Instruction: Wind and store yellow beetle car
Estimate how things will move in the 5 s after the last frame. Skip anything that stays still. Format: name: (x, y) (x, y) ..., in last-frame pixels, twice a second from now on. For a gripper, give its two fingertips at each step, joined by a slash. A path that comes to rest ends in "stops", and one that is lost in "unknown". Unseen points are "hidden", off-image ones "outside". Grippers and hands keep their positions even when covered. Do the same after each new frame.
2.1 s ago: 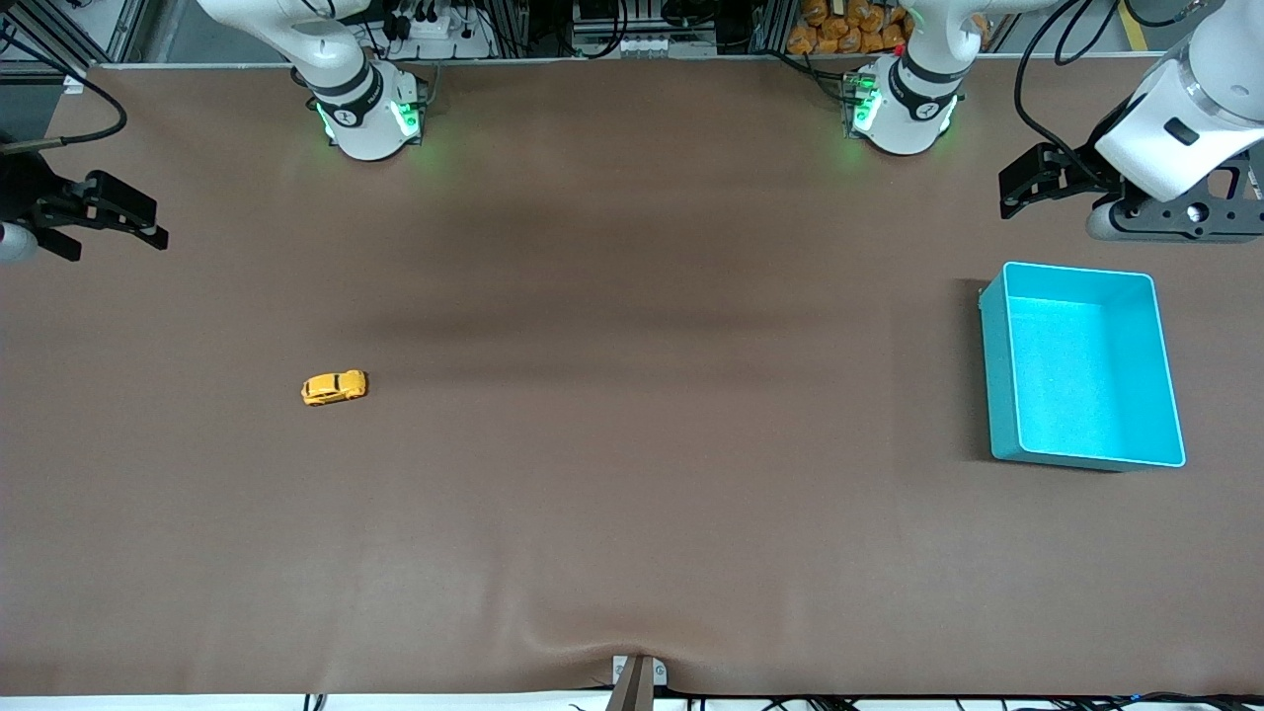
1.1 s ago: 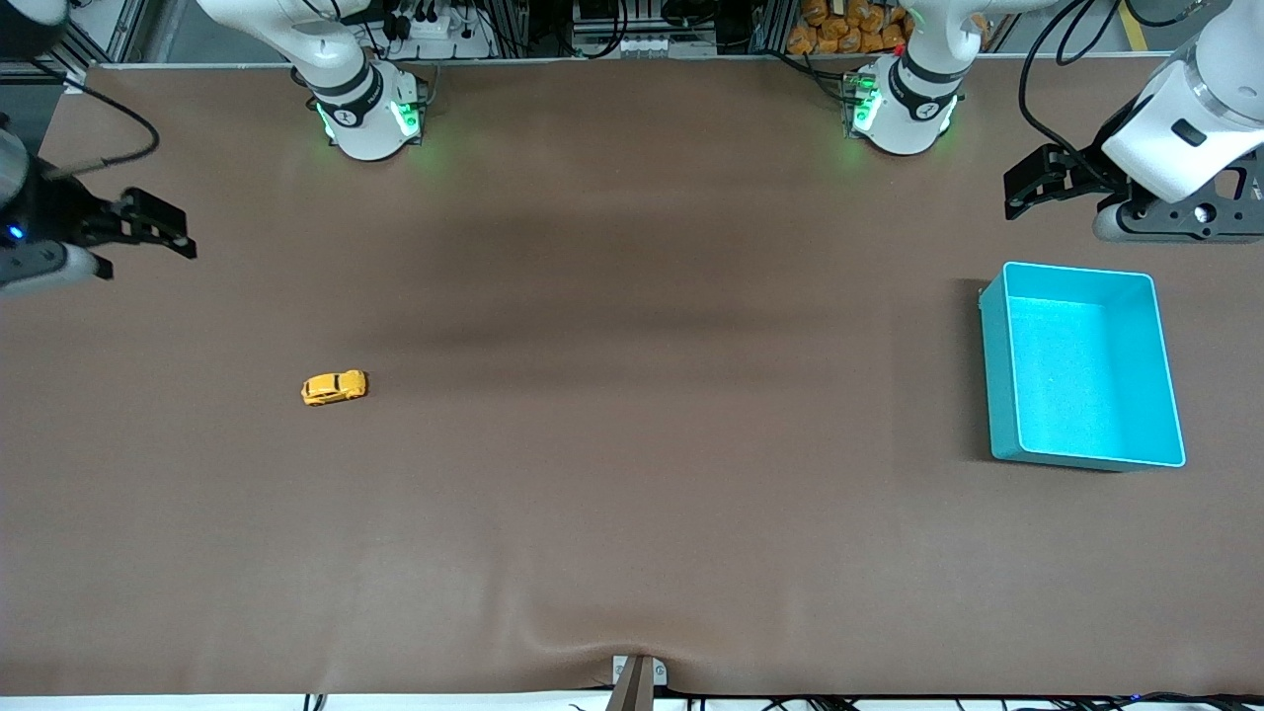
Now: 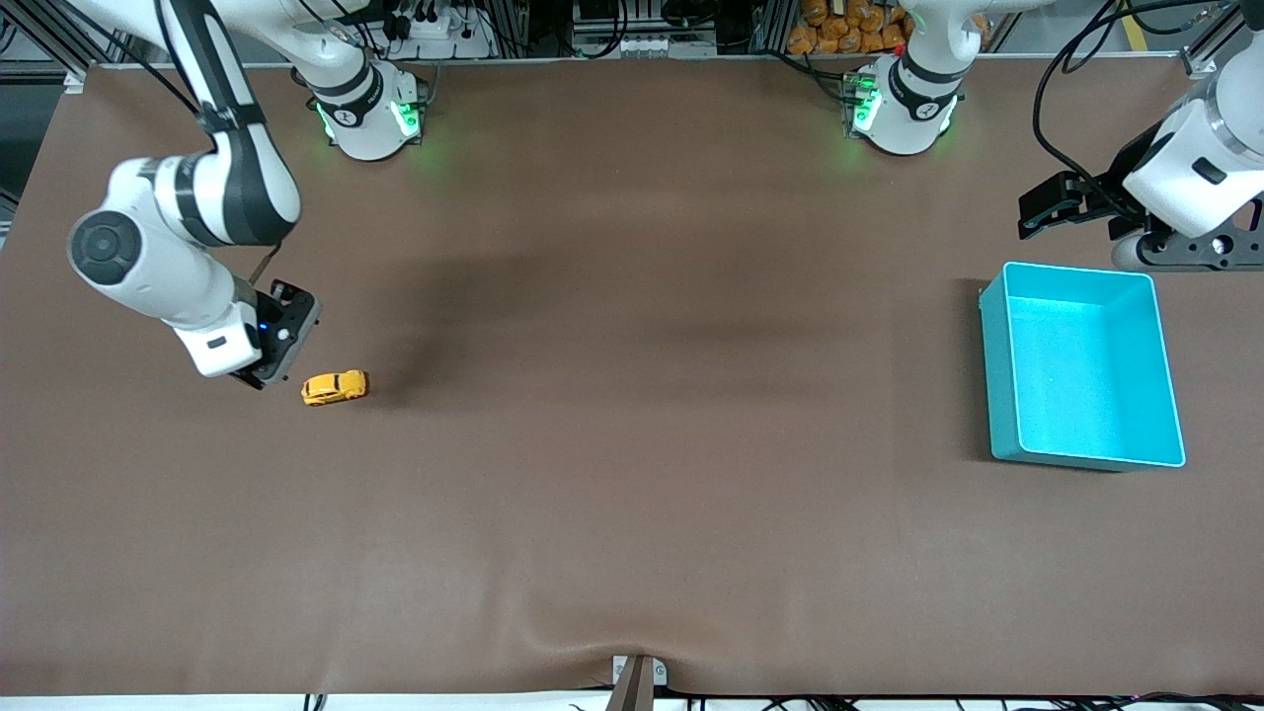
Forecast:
yellow toy beetle car: (334, 387) (334, 387) (334, 387) (334, 387) (330, 388) (323, 389) (315, 391) (297, 393) (278, 393) (255, 395) (235, 397)
robot's left gripper: (1025, 232)/(1107, 232) (1024, 234)/(1107, 234) (1046, 241)/(1131, 237) (1046, 240)/(1133, 237) (1040, 239)/(1126, 237) (1031, 238)/(1117, 237) (1034, 241)/(1120, 239) stops
robot's right gripper: (283, 375)/(311, 324) (309, 399)/(322, 350) (324, 404)/(327, 364) (328, 400)/(330, 369) (330, 396)/(331, 375) (319, 397)/(321, 377) (310, 398)/(312, 378) (291, 399)/(293, 379) (273, 401)/(274, 381) (244, 403)/(247, 382) (228, 403)/(232, 382)

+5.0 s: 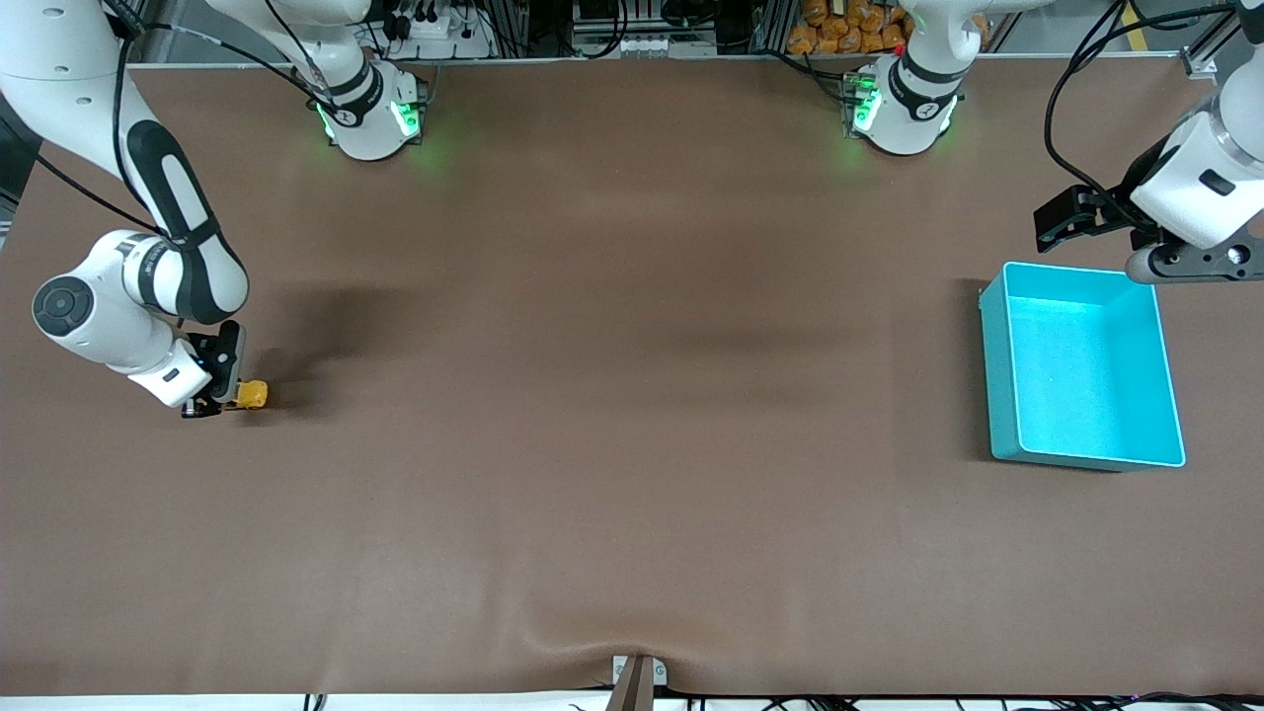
yellow toy beetle car: (235, 397) (230, 397) (227, 394) (227, 389) (227, 386) (229, 387) (262, 386) (403, 378) (648, 359) (800, 335) (946, 312)
robot's left gripper: (1043, 245)/(1129, 242) (1043, 245)/(1129, 242) (1043, 246)/(1129, 243) (1036, 256)/(1119, 254) (1034, 258)/(1117, 256) (1034, 259)/(1117, 256) (1032, 261)/(1114, 259) (1032, 261)/(1114, 259) (1032, 261)/(1114, 259) (1030, 264)/(1112, 260) (1003, 296)/(1070, 265)
robot's right gripper: (228, 403)/(232, 382) (222, 403)/(226, 382) (220, 404)/(225, 381) (228, 399)/(232, 372) (225, 399)/(230, 371) (225, 401)/(231, 374) (219, 405)/(227, 372) (195, 412)/(206, 361) (187, 409)/(200, 359) (184, 408)/(198, 358) (175, 415)/(191, 365)

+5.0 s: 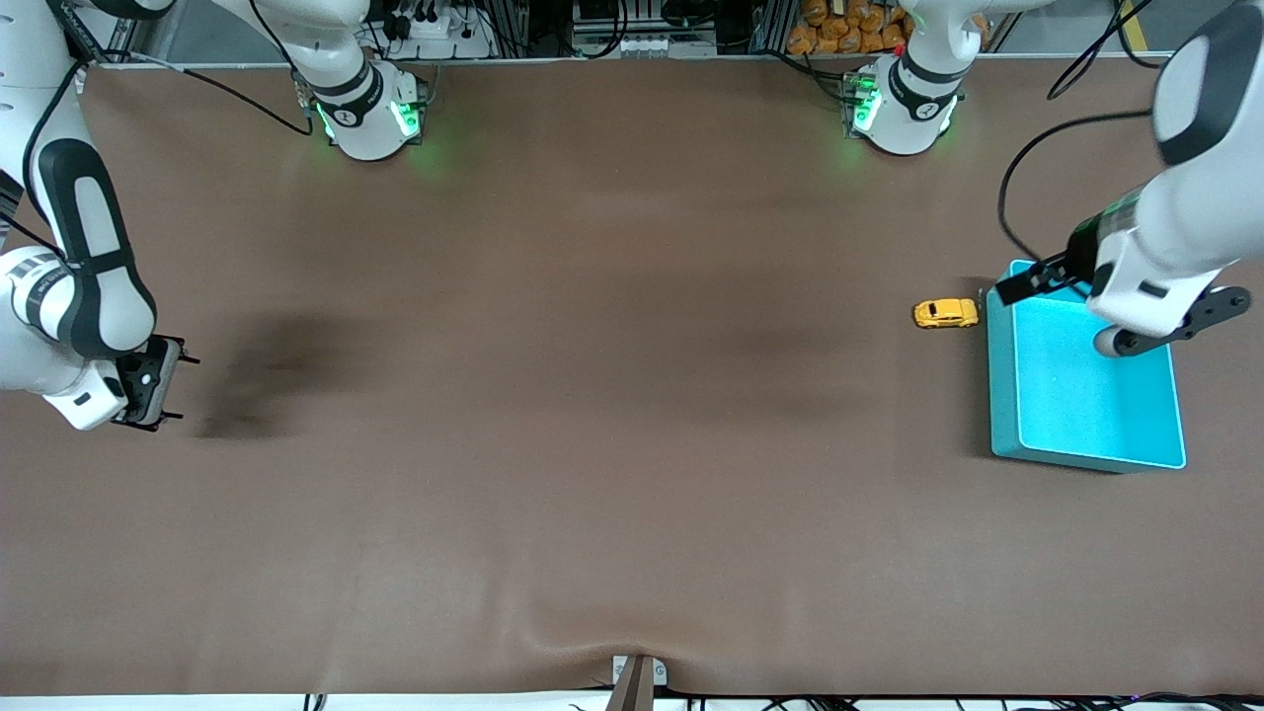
yellow toy beetle car: (946, 312) (946, 312) (946, 312) (946, 312) (946, 312) (946, 312) (946, 312) (946, 312) (944, 316) (959, 322) (1014, 320)
robot's left gripper: (1005, 294)/(1073, 265) (960, 334)/(996, 284) (955, 339)/(970, 286) (945, 341)/(953, 290) (942, 344)/(949, 295) (944, 337)/(951, 290) (945, 334)/(951, 289) (948, 326)/(950, 302) (948, 330)/(951, 307) (964, 335)/(968, 309) (1001, 339)/(1011, 313)
robot's right gripper: (176, 414)/(192, 364) (146, 439)/(172, 386) (120, 471)/(156, 412) (81, 468)/(131, 406) (32, 445)/(96, 382) (23, 386)/(103, 338) (71, 312)/(147, 285) (84, 255)/(160, 239) (89, 235)/(169, 223) (89, 241)/(168, 229) (88, 252)/(166, 237)

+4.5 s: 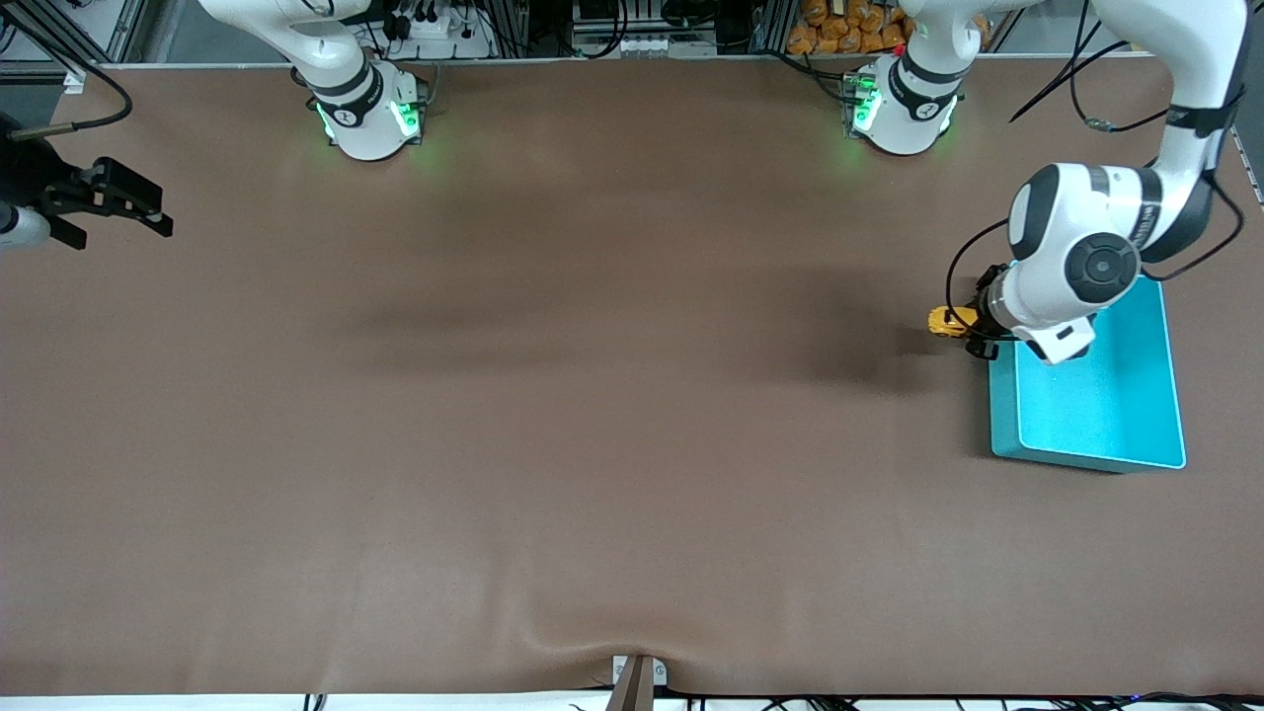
yellow toy beetle car: (960, 322) (1017, 320) (1066, 321) (1076, 342) (1077, 358) (1068, 364) stops
robot's left gripper: (966, 335)/(969, 309) (1003, 339)/(1014, 313) (1069, 334)/(1091, 315) (1066, 351)/(1093, 343) (1065, 363)/(1094, 359) (1055, 366)/(1083, 363) (1056, 367)/(1084, 364) (1053, 372)/(1096, 367) (1077, 383)/(1138, 376) (1114, 370)/(1187, 358) (1128, 336)/(1214, 326)

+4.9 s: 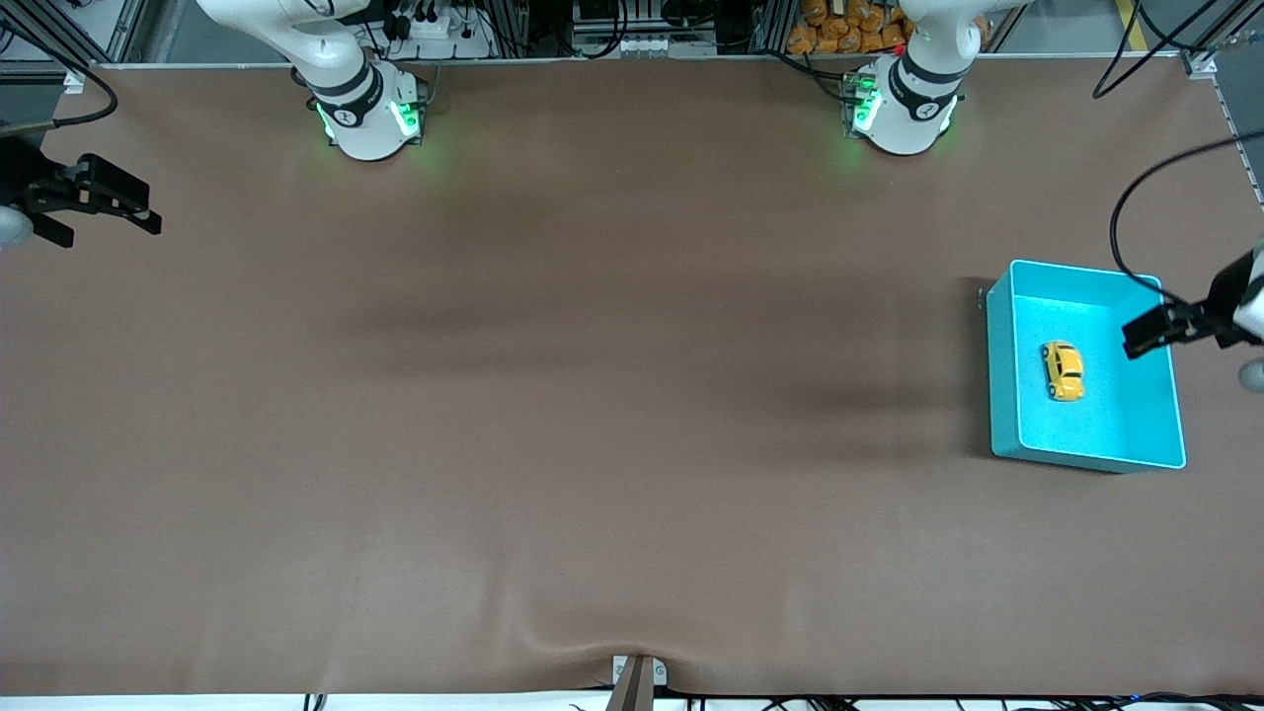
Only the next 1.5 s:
robot's left gripper: (1130, 350)/(1214, 339) (1116, 258)/(1204, 251) (1090, 216)/(1182, 213) (1060, 180)/(1154, 181)

